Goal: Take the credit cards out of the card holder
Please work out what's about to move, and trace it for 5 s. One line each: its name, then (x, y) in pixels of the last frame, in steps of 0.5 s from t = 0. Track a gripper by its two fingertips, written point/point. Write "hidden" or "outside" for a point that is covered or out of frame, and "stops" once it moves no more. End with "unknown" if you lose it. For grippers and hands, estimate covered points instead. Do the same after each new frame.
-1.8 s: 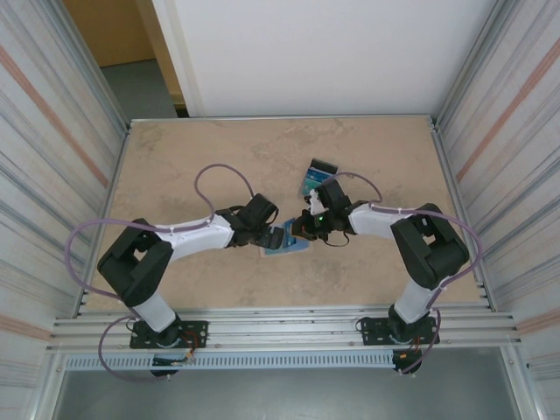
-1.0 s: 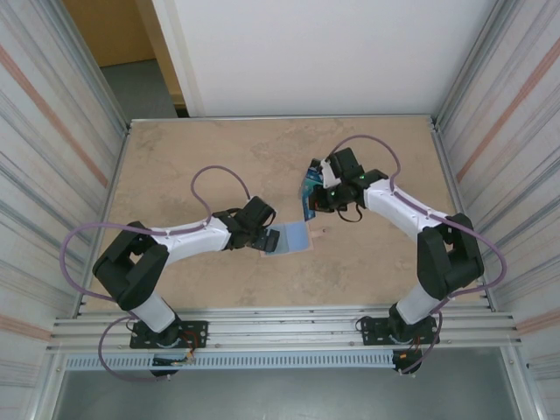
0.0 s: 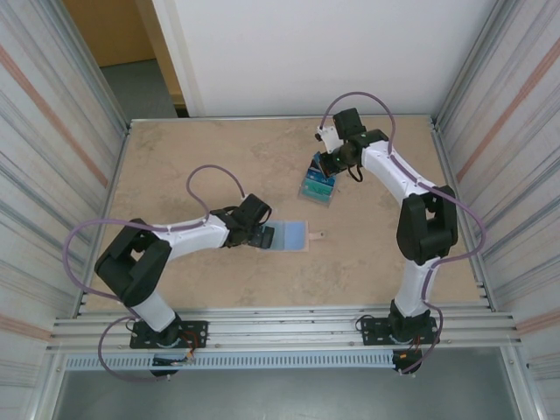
robot's left gripper: (237, 225)/(266, 232) (235, 218)/(265, 224) (234, 219)/(264, 225) (233, 218)/(263, 224) (233, 219)/(262, 225) (232, 218)/(262, 224) (218, 214)/(250, 216) (196, 221)/(227, 218) (183, 230)/(213, 223) stops
robot's right gripper: (322, 164)/(322, 163) (322, 168)/(323, 167) (320, 169)/(321, 169) (319, 172)/(319, 171) (321, 176)/(322, 175) (320, 178)/(323, 174) (319, 171)/(326, 167) (290, 218)/(301, 213) (264, 244)/(278, 238) (257, 242)/(273, 236) (262, 241)/(272, 237)

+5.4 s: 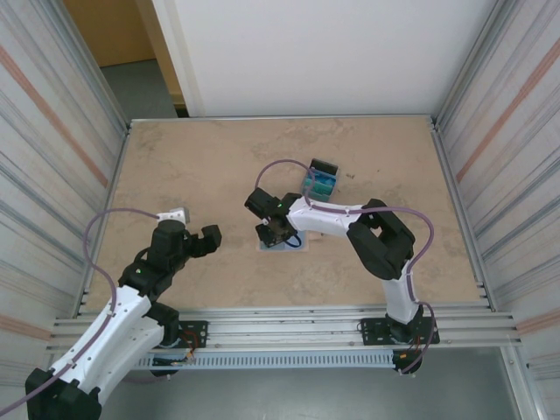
robot's left gripper: (184, 233)/(213, 226) (186, 231)/(215, 225) (192, 233)/(220, 228) (203, 233)/(232, 231) (216, 232)/(247, 233) (231, 230)/(260, 232) stops
robot's right gripper: (265, 239)/(271, 236) (276, 234)/(284, 231) (292, 239)/(302, 236) (299, 238)/(309, 235) (293, 228)/(303, 226) (280, 231)/(289, 231) (275, 235)/(283, 235) (275, 234)/(281, 235) (275, 233)/(279, 234) stops

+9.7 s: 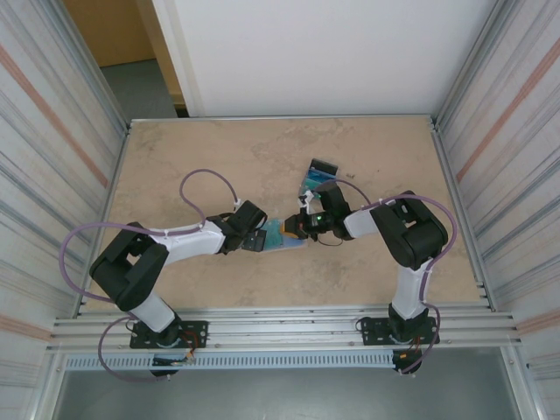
teal credit card: (273, 234) (276, 233) (277, 233) (277, 233) (276, 232) (278, 231) (288, 228) (301, 202) (311, 185) (317, 180) (316, 182)
robot's left gripper: (228, 228)/(257, 234) (228, 228)/(257, 234) (232, 218)/(262, 224) (237, 223)/(265, 229) (237, 222)/(266, 229) (236, 223)/(265, 229) (232, 222)/(261, 227) (230, 214)/(258, 221) (220, 206)/(251, 210) (204, 214)/(236, 214) (201, 215)/(233, 214)
robot's right gripper: (279, 230)/(279, 230) (283, 230)/(283, 230) (283, 230)/(283, 230) (283, 230)/(283, 230) (278, 232)/(279, 233) (283, 230)/(283, 231) (291, 227)/(291, 228) (303, 202)/(303, 202) (317, 182)/(317, 182) (323, 180)/(324, 180) (325, 182)/(325, 182)

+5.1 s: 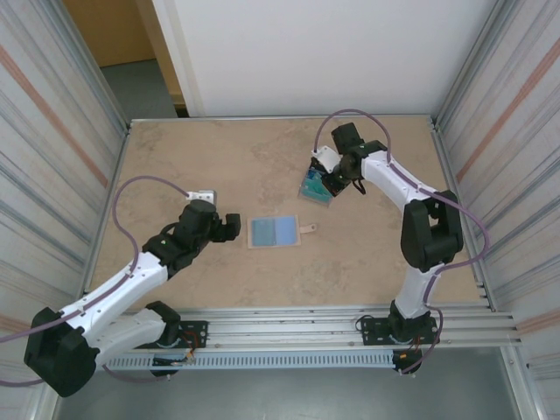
beige card holder with clear sleeves: (274, 232) (274, 232) (274, 232) (274, 232) (274, 232) (274, 232) (274, 232) (274, 232) (278, 231) (284, 230) (289, 229)
teal credit card: (263, 232) (263, 232) (263, 232) (263, 232) (263, 232) (263, 232) (263, 232) (263, 232) (268, 231) (273, 230) (278, 229)
robot's left gripper: (201, 215)/(233, 214) (201, 216)/(233, 215) (201, 216)/(233, 215) (201, 216)/(232, 214) (191, 220)/(221, 213) (176, 229)/(206, 218) stops
robot's right gripper: (325, 182)/(325, 182) (322, 178)/(323, 178) (319, 186)/(319, 185) (315, 188)/(319, 183) (283, 203)/(295, 195) (258, 233)/(272, 226) (248, 236)/(263, 227) (251, 237)/(265, 229) (255, 237)/(263, 232) (265, 236)/(273, 231) (275, 229)/(285, 224)

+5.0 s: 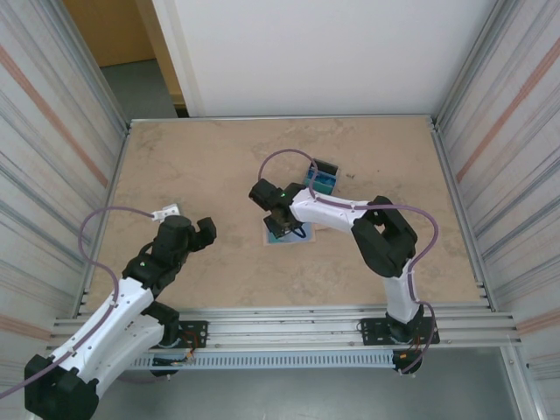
robot's left gripper: (176, 231)/(205, 220) (179, 230)/(208, 219) (204, 225)/(234, 220) (228, 220)/(258, 221) (237, 224)/(267, 227) (240, 225)/(269, 227) (240, 227)/(269, 229) (239, 227)/(268, 230) (237, 228)/(266, 230) (233, 232)/(263, 234) (232, 234)/(261, 236)
robot's right gripper: (276, 229)/(285, 224) (292, 227)/(302, 222) (302, 228)/(312, 225) (306, 224)/(315, 221) (298, 219)/(303, 219) (286, 226)/(292, 226) (283, 229)/(288, 229) (281, 227)/(285, 227) (281, 231)/(284, 232) stops

